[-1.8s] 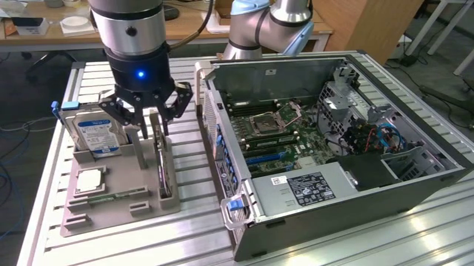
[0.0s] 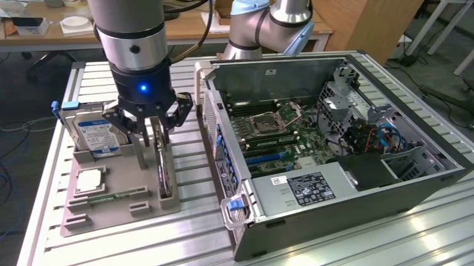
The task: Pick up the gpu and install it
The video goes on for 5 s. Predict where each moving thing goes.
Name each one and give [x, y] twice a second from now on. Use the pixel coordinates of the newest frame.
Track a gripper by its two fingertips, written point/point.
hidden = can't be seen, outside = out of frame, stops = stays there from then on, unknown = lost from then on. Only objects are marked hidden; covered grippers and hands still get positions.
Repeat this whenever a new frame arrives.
gripper: [166, 143]/[149, 146] [167, 144]/[149, 147] [167, 146]/[149, 149] [167, 148]/[150, 151] [167, 149]/[149, 152] [171, 149]/[144, 153] [171, 151]/[144, 155] [171, 152]/[144, 157] [171, 153]/[144, 158] [171, 155]/[145, 160] [171, 158]/[145, 162]

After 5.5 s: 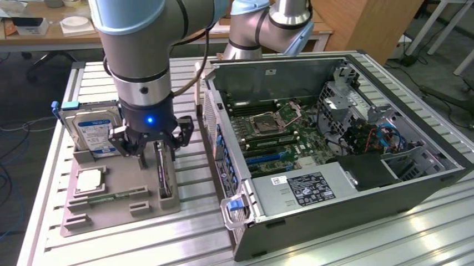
gripper: [172, 160]/[146, 165] [172, 163]/[147, 167] [172, 165]/[147, 170] [173, 166]/[147, 171] [173, 167]/[148, 171] [171, 167]/[150, 171] [169, 168]/[152, 171] stops

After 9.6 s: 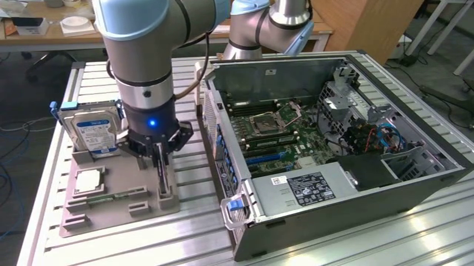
graphics card: [161, 164] [161, 163] [161, 161] [161, 160] [161, 158] [160, 157] [160, 155] stops
gripper: [165, 164]/[157, 165] [165, 163]/[156, 164] [165, 162]/[156, 163] [164, 159]/[156, 161] [164, 158]/[155, 160] [164, 156]/[155, 158] [164, 155]/[155, 157] stops

